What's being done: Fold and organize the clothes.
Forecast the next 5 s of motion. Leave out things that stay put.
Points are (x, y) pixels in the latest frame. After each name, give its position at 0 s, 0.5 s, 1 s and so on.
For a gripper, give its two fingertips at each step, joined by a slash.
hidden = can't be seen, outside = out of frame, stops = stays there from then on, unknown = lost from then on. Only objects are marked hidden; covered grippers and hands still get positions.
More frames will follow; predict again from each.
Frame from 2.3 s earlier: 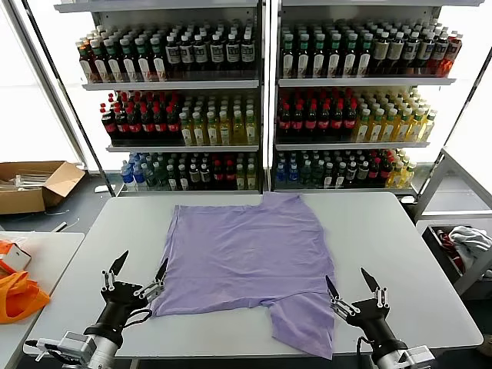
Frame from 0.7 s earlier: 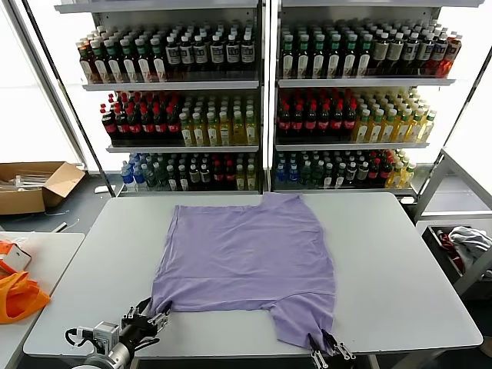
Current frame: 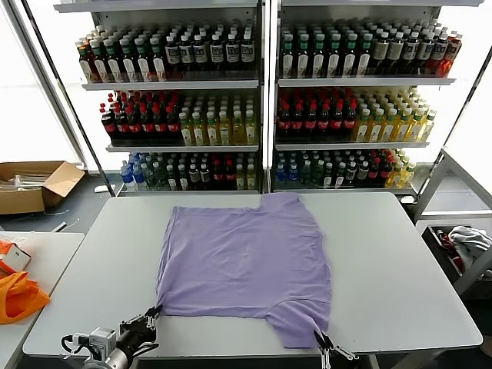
purple T-shirt: (251, 266) (249, 264) (246, 256) (245, 248) (245, 248) (245, 249) stops
robot's left gripper: (157, 305)/(159, 305) (151, 305)/(153, 305) (156, 282)/(158, 282) (164, 261)/(166, 262) (146, 252)/(162, 258) (144, 267)/(172, 277) (150, 269)/(172, 276) (163, 276)/(169, 278) (163, 279)/(165, 279) stops
robot's right gripper: (323, 329)/(321, 330) (330, 314)/(328, 315) (328, 262)/(326, 262) (309, 241)/(306, 241) (320, 240)/(301, 244) (343, 267)/(313, 271) (333, 277)/(319, 279) (324, 280)/(322, 280) (324, 284)/(322, 285) (328, 282)/(313, 284) (322, 285)/(320, 285)

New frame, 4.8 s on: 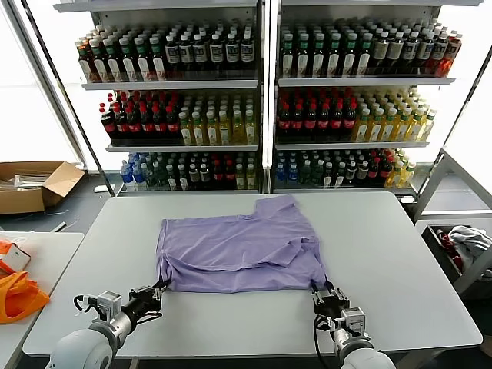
purple T-shirt: (243, 251) (244, 254) (243, 261) (242, 278) (242, 287) (241, 290) stops
robot's left gripper: (167, 279)/(168, 280) (167, 281)/(168, 281) (165, 290)/(166, 291) (154, 307)/(155, 308) (145, 317)/(147, 318) (117, 300)/(139, 306) (121, 269)/(149, 278) (132, 250)/(157, 256) (140, 243)/(163, 248) (156, 247)/(171, 251) (163, 250)/(166, 250)
robot's right gripper: (325, 282)/(316, 283) (320, 288)/(318, 288) (320, 301)/(318, 301) (327, 325)/(325, 325) (334, 325)/(326, 327) (354, 280)/(327, 287) (338, 232)/(311, 238) (318, 217)/(294, 221) (307, 221)/(284, 225) (296, 227)/(282, 230) (286, 228)/(284, 228)

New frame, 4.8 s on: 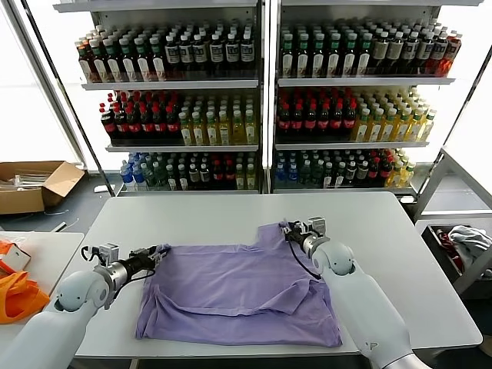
purple T-shirt: (241, 291) (241, 292) (241, 291) (241, 298) (242, 308) (243, 311) (243, 311) (244, 311) (246, 311) (236, 309) (175, 299)
robot's left gripper: (161, 249)/(168, 251) (162, 248)/(164, 249) (159, 245)/(160, 246) (159, 261)/(160, 261) (151, 293)/(154, 294) (131, 283)/(150, 292) (125, 287)/(158, 293) (129, 303)/(157, 301) (150, 314)/(158, 313) (145, 308)/(147, 308) (75, 275)/(77, 275)
robot's right gripper: (288, 228)/(283, 229) (289, 224)/(287, 224) (296, 220)/(294, 221) (309, 247)/(307, 247) (320, 275)/(318, 275) (342, 262)/(326, 265) (379, 246)/(347, 252) (387, 249)/(353, 255) (388, 248)/(353, 255) (385, 245)/(350, 253) (377, 244)/(343, 252)

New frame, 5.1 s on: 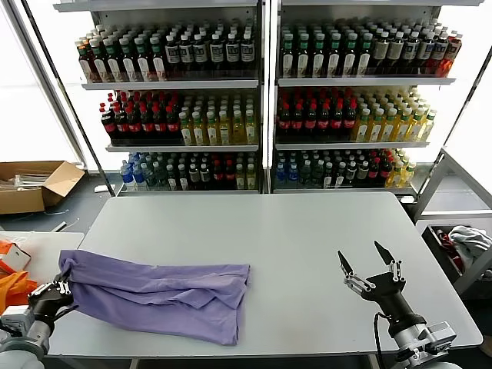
purple T-shirt: (160, 296) (159, 293) (187, 300) (185, 301) (185, 301) (185, 301) (185, 301) (186, 302) (173, 297) (139, 283) (104, 270)
robot's left gripper: (62, 268)/(65, 267) (103, 242)/(105, 242) (175, 261)/(177, 261) (205, 281)/(212, 284) (184, 262)/(210, 272) (133, 263)/(164, 266) (127, 282)/(156, 282) (144, 286)/(156, 286) (144, 283)/(146, 283) (65, 263)/(67, 263) (71, 239)/(74, 239)
robot's right gripper: (375, 245)/(341, 253) (375, 250)/(340, 258) (373, 256)/(339, 263) (369, 255)/(335, 262) (365, 253)/(331, 261) (364, 255)/(330, 264) (365, 255)/(331, 264) (365, 255)/(331, 264) (364, 253)/(330, 262) (362, 253)/(328, 263) (362, 257)/(329, 266)

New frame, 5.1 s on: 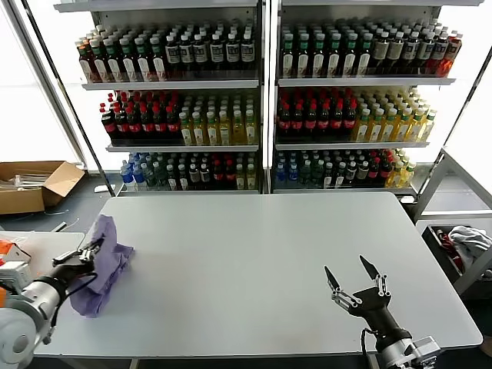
purple T-shirt: (98, 268) (163, 268) (205, 271) (213, 275) (218, 275) (223, 276) (238, 276) (260, 275) stops
robot's left gripper: (96, 240)/(98, 240) (200, 246)/(202, 246) (231, 241)/(242, 238) (181, 216)/(205, 213) (158, 215)/(185, 213) (149, 215)/(177, 213) (149, 222)/(178, 220) (151, 226)/(179, 223) (152, 225)/(180, 223) (150, 229)/(178, 226) (150, 229)/(178, 226)
robot's right gripper: (362, 259)/(329, 267) (355, 265)/(322, 273) (331, 271)/(301, 278) (285, 278)/(259, 278) (254, 287)/(239, 287) (256, 278)/(254, 279) (280, 269)/(278, 270) (313, 264)/(304, 266) (311, 237)/(285, 244) (270, 247)/(243, 254) (270, 250)/(243, 257)

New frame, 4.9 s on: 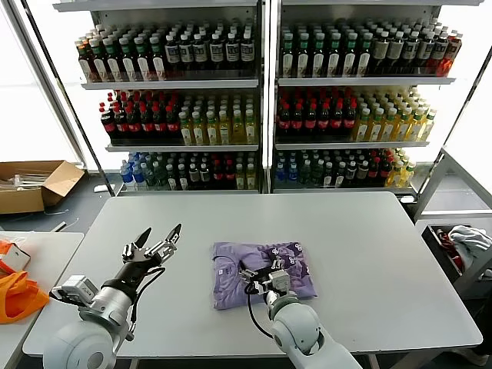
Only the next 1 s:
robot's right gripper: (270, 255)/(243, 262) (300, 220)/(270, 225) (371, 234)/(339, 235)

